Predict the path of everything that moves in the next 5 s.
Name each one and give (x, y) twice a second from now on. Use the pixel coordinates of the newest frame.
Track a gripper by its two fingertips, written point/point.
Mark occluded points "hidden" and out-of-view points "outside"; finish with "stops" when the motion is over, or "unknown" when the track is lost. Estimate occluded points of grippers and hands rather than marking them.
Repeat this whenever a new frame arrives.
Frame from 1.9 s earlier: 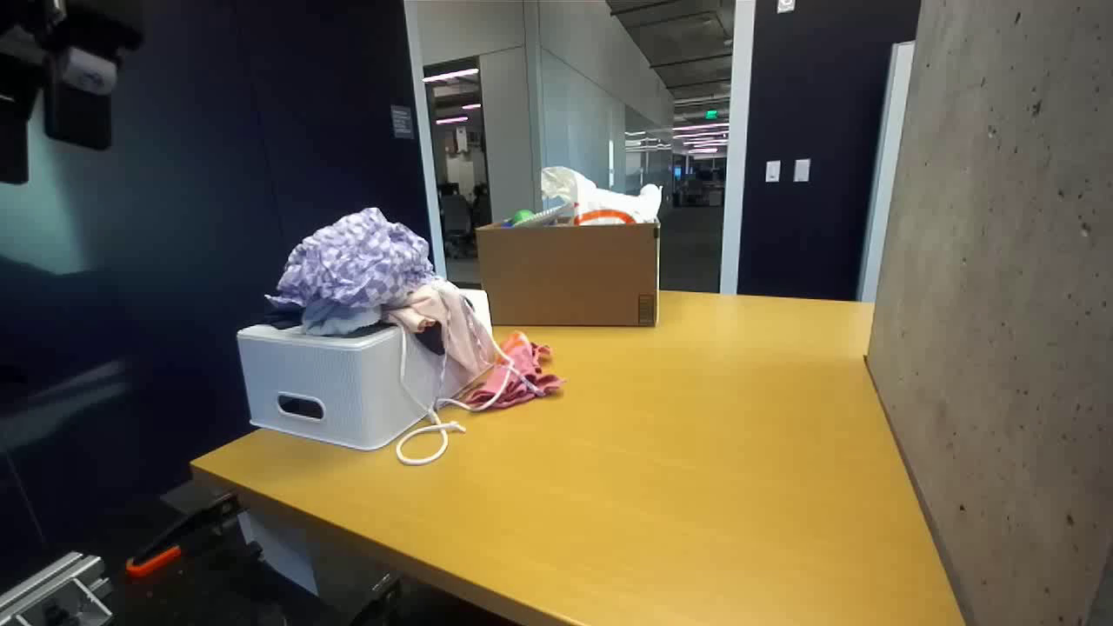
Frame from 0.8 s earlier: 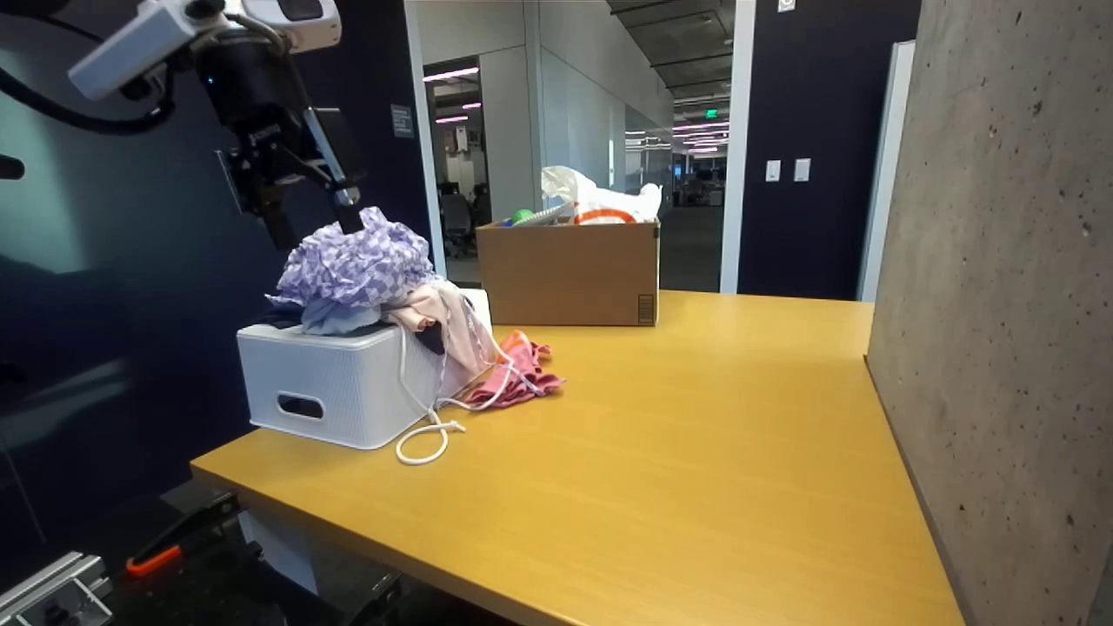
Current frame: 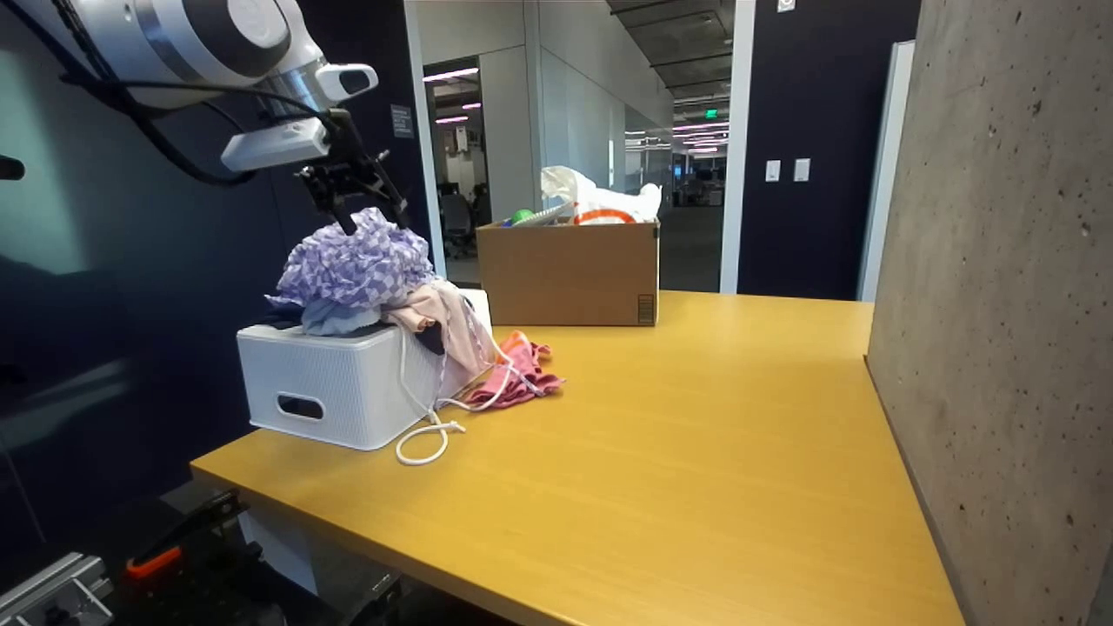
purple checkered garment: (355, 263) (355, 266) (356, 263) (358, 259) (457, 208) (563, 154) (665, 207) (765, 355) (794, 434) (787, 481) (786, 490)
gripper: (405, 225)/(357, 231) (389, 230)/(341, 234) (396, 255)/(372, 256) (382, 225)/(381, 225) (417, 65)/(416, 65) outside outside (814, 128)/(812, 128) (832, 234)/(805, 231) (684, 192)/(631, 192) (498, 223)/(453, 220)

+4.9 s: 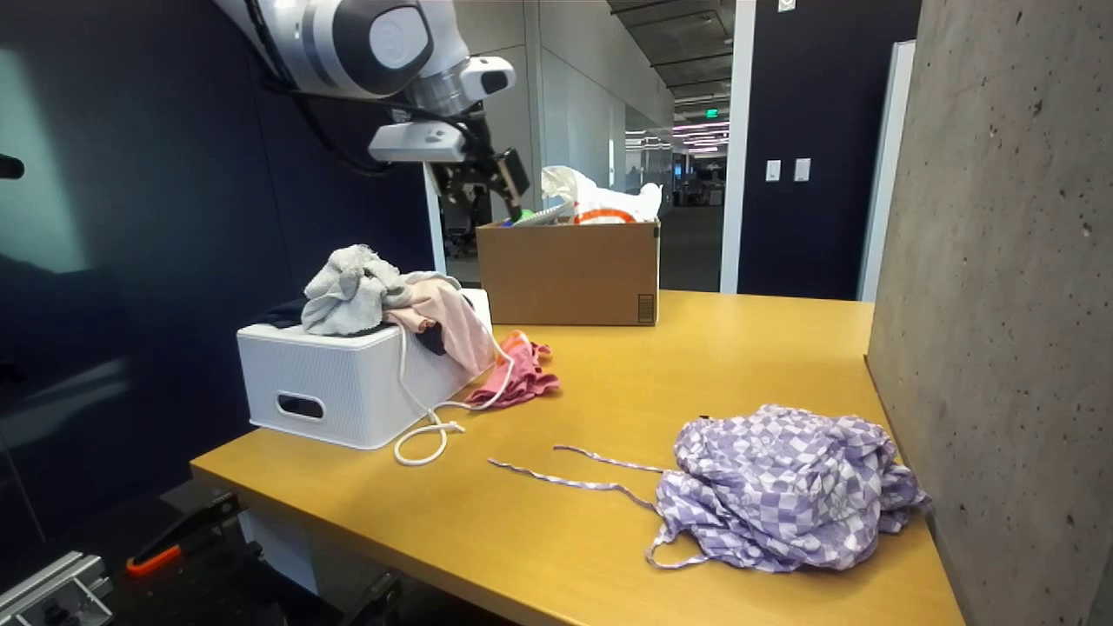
light grey cloth: (351, 292) (351, 292) (351, 292) (351, 287) (350, 281) (355, 263) (427, 219) (491, 247) (536, 288) (683, 290) (831, 292)
peach cloth: (443, 322) (443, 322) (443, 322) (441, 321) (438, 320) (435, 319) (439, 311) (455, 329) (509, 367) (634, 382) (758, 396)
white rope: (445, 386) (445, 386) (445, 386) (445, 386) (445, 386) (445, 386) (444, 386) (441, 386) (443, 386) (456, 386) (470, 386)
pink and orange cloth: (513, 374) (513, 374) (513, 374) (513, 374) (513, 374) (513, 374) (513, 374) (519, 375) (529, 375) (534, 375) (539, 374)
gripper: (520, 219)/(474, 216) (406, 219)/(370, 211) (379, 251)/(338, 241) (372, 281)/(324, 276) (373, 290)/(352, 289) (340, 236)/(334, 236) (410, 173)/(405, 173) (509, 158)/(503, 159) (440, 207)/(434, 207) (613, 217)/(607, 218) (836, 101)/(807, 113)

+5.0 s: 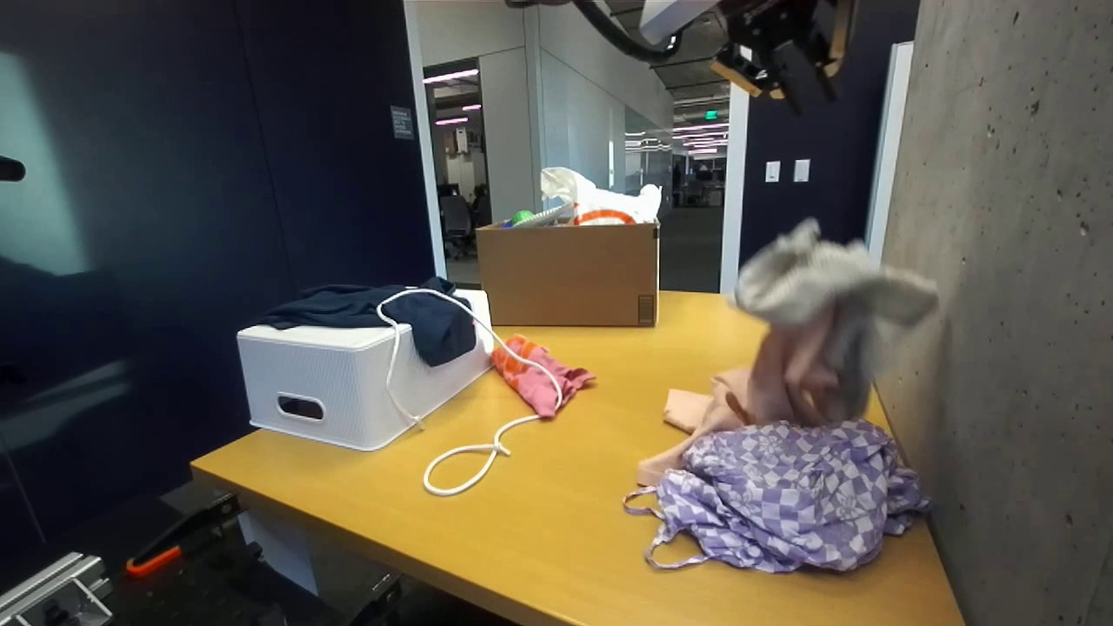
light grey cloth: (831, 292) (845, 364) (857, 426) stops
peach cloth: (758, 396) (740, 410) (723, 423) stops
gripper: (836, 101)/(807, 113) (834, 162)/(769, 186) (660, 175)/(604, 194) (567, 252)/(514, 261) (561, 331)/(508, 339) (573, 336)/(523, 346) (568, 339)/(518, 349) (539, 339)/(492, 353) (530, 337)/(489, 354) (505, 341)/(487, 350) (496, 318)/(495, 319)

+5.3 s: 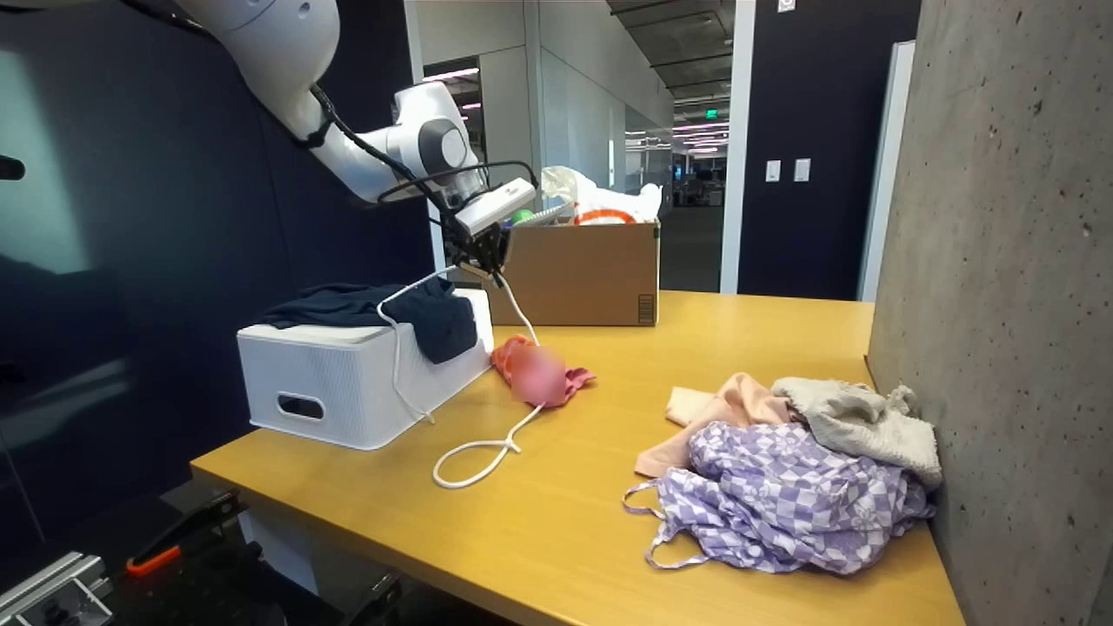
white rope: (473, 370) (512, 339) (594, 322) (658, 317) (674, 333) (657, 343) (652, 379) stops
gripper: (502, 285)/(501, 286) (551, 209)/(550, 210) (662, 193)/(661, 194) (727, 177)/(725, 178) (740, 210)/(731, 226) (685, 199)/(657, 237) (618, 204)/(574, 232) (521, 217)/(477, 228) (451, 262)/(407, 264) (438, 270)/(393, 272) (449, 279)/(405, 280)

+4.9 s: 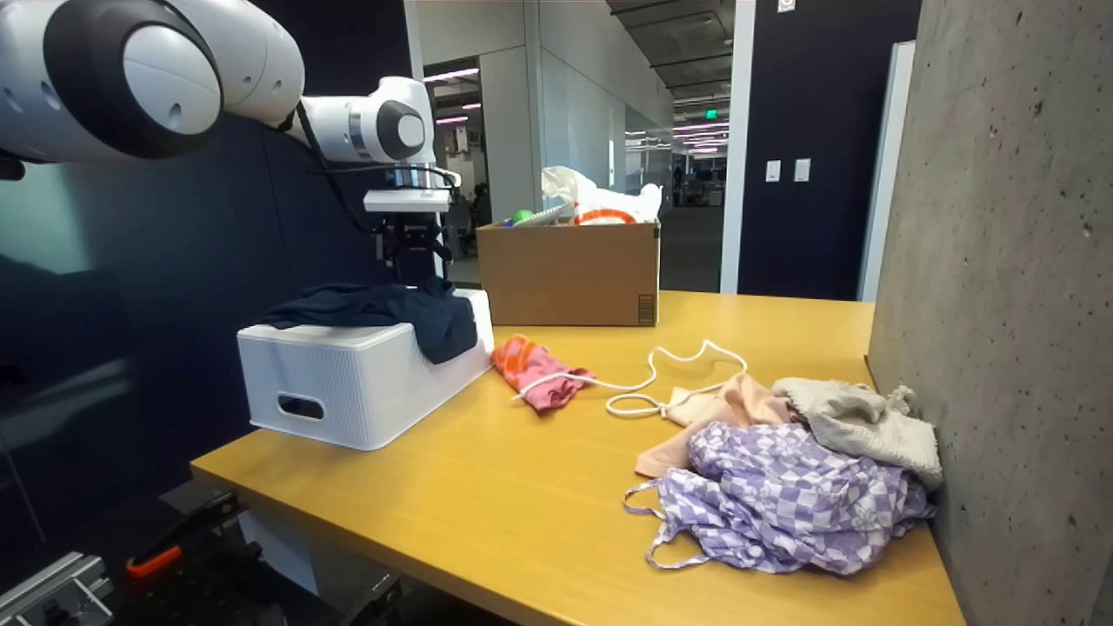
navy garment: (384, 313) (384, 313) (385, 312) (394, 302) (458, 267) (522, 232) (561, 210) (559, 214) (490, 266) (440, 294) (449, 329)
gripper: (447, 278)/(403, 278) (450, 292)/(418, 292) (438, 295)/(431, 295) (432, 269)/(430, 269) (497, 201)/(494, 202) (560, 108)/(557, 109) (582, 41)/(578, 43) (552, 57)/(549, 59) (444, 138)/(441, 139) (360, 145)/(348, 147) (384, 155)/(345, 160)

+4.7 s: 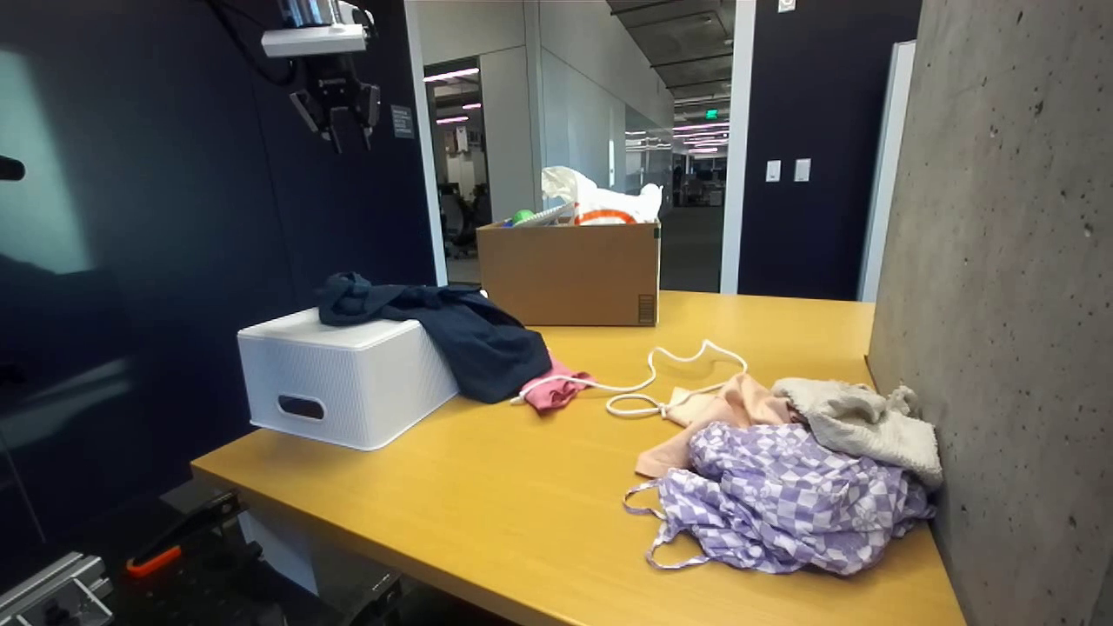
gripper: (370, 149)/(345, 152) (386, 164)/(335, 168) (378, 205)/(324, 205) (374, 243)/(318, 242) (353, 240)/(296, 238) (346, 262)/(290, 259) (360, 293)/(307, 293) (353, 292)/(301, 293) (340, 283)/(287, 283) (331, 290)/(299, 290) (311, 280)/(308, 280)

